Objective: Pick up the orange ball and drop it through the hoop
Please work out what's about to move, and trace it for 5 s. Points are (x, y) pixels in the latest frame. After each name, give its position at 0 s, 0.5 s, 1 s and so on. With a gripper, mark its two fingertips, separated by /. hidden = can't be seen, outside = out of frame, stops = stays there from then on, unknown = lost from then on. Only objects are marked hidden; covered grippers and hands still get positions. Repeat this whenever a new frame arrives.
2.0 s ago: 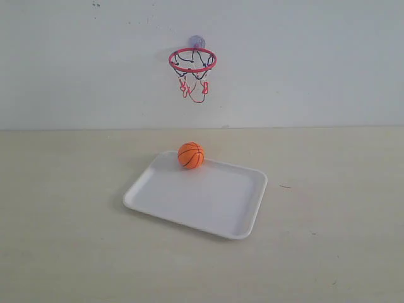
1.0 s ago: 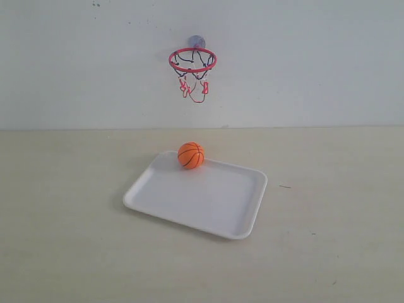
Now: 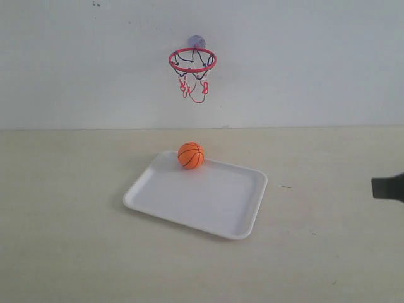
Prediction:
robot's right gripper: (396, 188)/(396, 188) outside (354, 85)/(354, 85) (211, 95)/(211, 95) (224, 67)/(224, 67) (235, 128)/(235, 127) (206, 137)/(226, 137) (176, 140)/(206, 137) (178, 149)/(208, 144) (176, 153)/(206, 148) (177, 155)/(206, 150)

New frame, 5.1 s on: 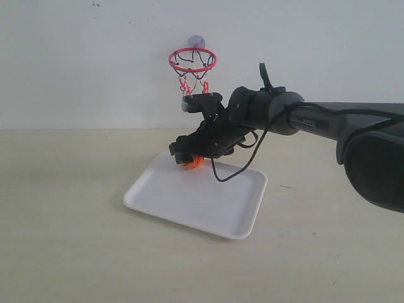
orange toy basketball: (191, 155) (186, 157) (182, 159) (189, 161) (207, 156) (235, 140) (236, 86) (220, 33) (204, 27) (195, 29) (187, 49)
robot's right gripper: (177, 160)/(206, 154) (178, 160)/(205, 154) (175, 160)/(194, 156) (182, 164)/(201, 157) (195, 168)/(212, 157) (209, 165)/(226, 154) (256, 72)/(277, 72) (215, 42)/(231, 43) (201, 34)/(217, 32) (193, 35)/(211, 33) (196, 34)/(215, 31)

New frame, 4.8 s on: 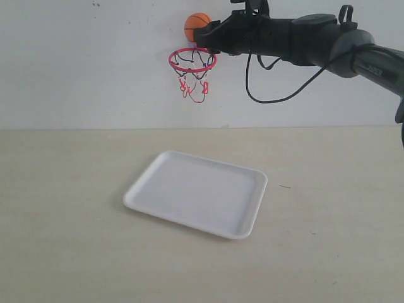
orange toy basketball: (199, 28) (170, 80) (122, 116) (69, 127) (28, 126) hidden hidden hidden hidden hidden hidden
robot's right gripper: (195, 35)/(213, 32) (195, 33)/(219, 31) (198, 32)/(216, 32) (239, 49)/(239, 49) (298, 115)/(298, 115) (280, 166)/(280, 166) (305, 82)/(305, 82) outside outside outside outside

